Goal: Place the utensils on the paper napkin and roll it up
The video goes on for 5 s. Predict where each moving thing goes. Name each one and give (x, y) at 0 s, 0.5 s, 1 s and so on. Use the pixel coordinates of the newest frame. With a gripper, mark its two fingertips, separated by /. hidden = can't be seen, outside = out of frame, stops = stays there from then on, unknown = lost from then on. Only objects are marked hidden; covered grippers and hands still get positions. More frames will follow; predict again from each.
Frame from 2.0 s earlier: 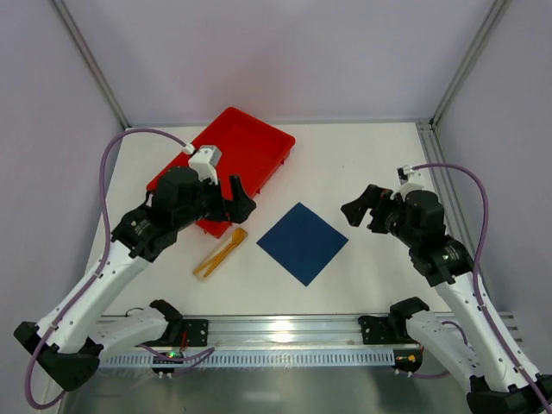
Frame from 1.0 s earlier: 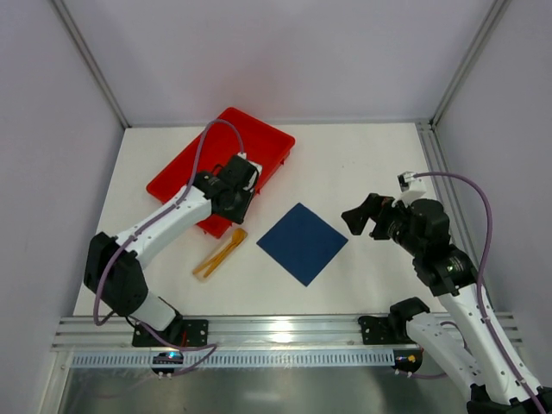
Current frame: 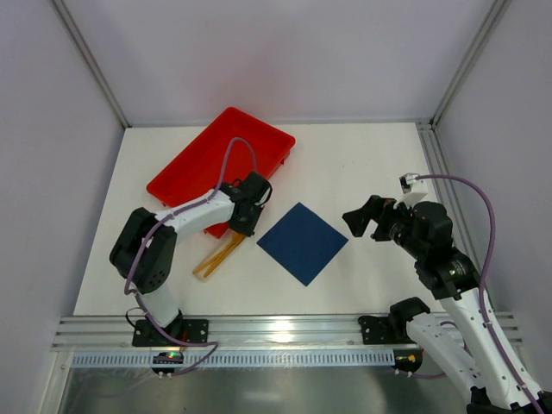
orange spoon: (227, 250) (225, 250) (225, 251) (224, 252) (223, 253) (223, 253) (224, 253) (226, 248) (269, 225) (295, 226) (302, 224)
robot's left gripper: (242, 232)/(247, 235) (241, 233)/(246, 235) (240, 232)/(244, 234) (233, 231)/(239, 233) (226, 244)/(231, 246) (224, 248)/(229, 250) (227, 249)/(229, 250) (230, 242)/(230, 242) (267, 213)/(267, 213) (298, 220)/(298, 220) (304, 218)/(304, 218)

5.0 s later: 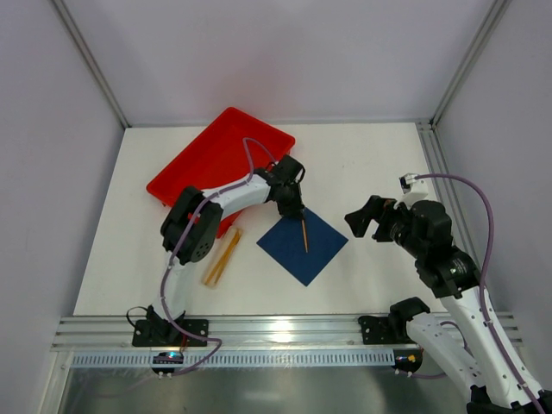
orange fork: (224, 255) (224, 255) (224, 255) (224, 255) (224, 255) (224, 255) (225, 255) (225, 255) (219, 252) (219, 249) (231, 239)
orange knife: (227, 257) (227, 257) (227, 257) (227, 257) (227, 257) (227, 257) (227, 257) (226, 257) (218, 252) stops
robot's left gripper: (304, 219)/(304, 219) (300, 222)/(303, 221) (295, 221)/(302, 220) (251, 208)/(259, 208) (229, 231)/(236, 232) (235, 233)/(241, 234) (236, 234)/(241, 235) (237, 234)/(240, 235) (238, 235)/(238, 235) (237, 232)/(237, 232) (245, 217)/(245, 217)

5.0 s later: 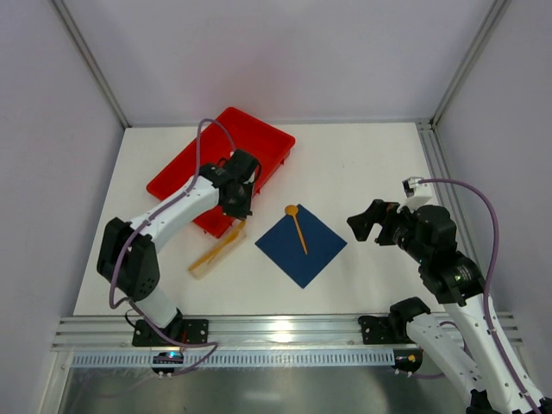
orange fork: (228, 240) (283, 225) (296, 226) (300, 226) stops
robot's left gripper: (244, 219)/(244, 219) (288, 200)/(288, 200) (299, 203)/(299, 203) (300, 205)/(300, 205) (299, 204)/(300, 204) (298, 206)/(300, 205) (289, 203)/(292, 202) (236, 211)/(240, 211) (221, 237)/(224, 239) (221, 250)/(225, 252) (224, 253)/(228, 255)
robot's right gripper: (350, 219)/(377, 219) (347, 218)/(375, 219) (346, 217)/(373, 219) (345, 217)/(372, 219) (345, 217)/(373, 219) (346, 217)/(373, 219) (344, 218)/(372, 220) (332, 224)/(347, 227) (326, 227)/(336, 230) (329, 224)/(339, 227) (331, 224)/(341, 226)

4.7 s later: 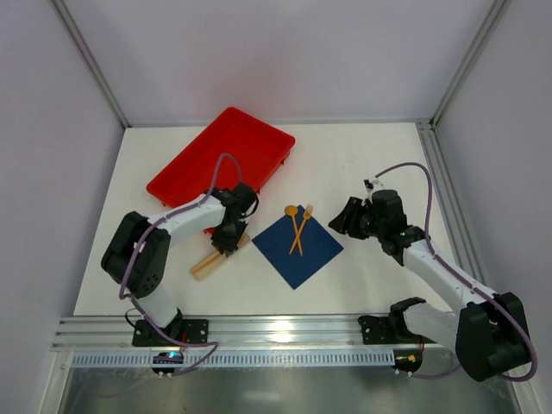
orange knife: (218, 255) (221, 255) (221, 256) (222, 258) (219, 258) (216, 252) (230, 239) (267, 228) (291, 222) stops
robot's left gripper: (224, 253)/(228, 255) (221, 251)/(225, 253) (221, 253)/(226, 255) (223, 255)/(226, 257) (224, 256)/(224, 256) (217, 247)/(218, 247) (230, 226)/(231, 226) (279, 209)/(280, 209) (293, 218)/(294, 218) (294, 221)/(294, 221) (294, 224)/(295, 224)

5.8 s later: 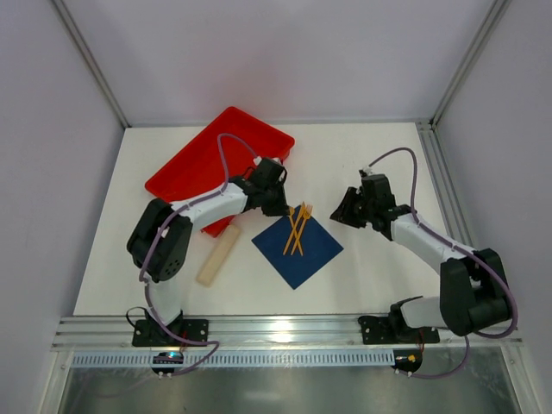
robot's left gripper: (288, 213)/(289, 213) (286, 224)/(286, 224) (287, 231)/(287, 231) (287, 236)/(287, 236) (290, 236)/(290, 236) (291, 236)/(291, 236) (291, 236)/(291, 236) (280, 221)/(280, 221) (232, 197)/(234, 196) (233, 208)/(235, 208) (234, 210)/(236, 209)
robot's right gripper: (332, 217)/(337, 219) (315, 219)/(318, 220) (311, 220)/(313, 221) (307, 218)/(310, 218) (305, 219)/(307, 219) (302, 218)/(304, 219) (300, 218)/(303, 219) (294, 243)/(301, 239) (293, 284)/(301, 274) (291, 285)/(300, 275) (291, 286)/(299, 277)

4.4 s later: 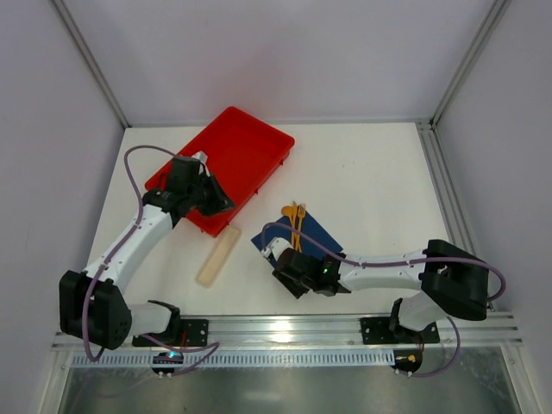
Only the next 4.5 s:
robot's left gripper: (233, 206)/(235, 206) (234, 210)/(236, 209) (234, 211)/(235, 210) (232, 212)/(234, 211) (230, 212)/(233, 211) (241, 236)/(244, 235) (252, 252)/(258, 250) (260, 261)/(269, 257) (264, 265)/(273, 260) (269, 264)/(275, 260)
robot's right gripper: (291, 285)/(299, 275) (291, 287)/(299, 277) (291, 286)/(297, 278) (289, 287)/(294, 281) (291, 284)/(291, 284) (285, 280)/(285, 280) (287, 276)/(287, 276) (285, 275)/(285, 275) (282, 273)/(282, 273) (279, 279)/(286, 271)

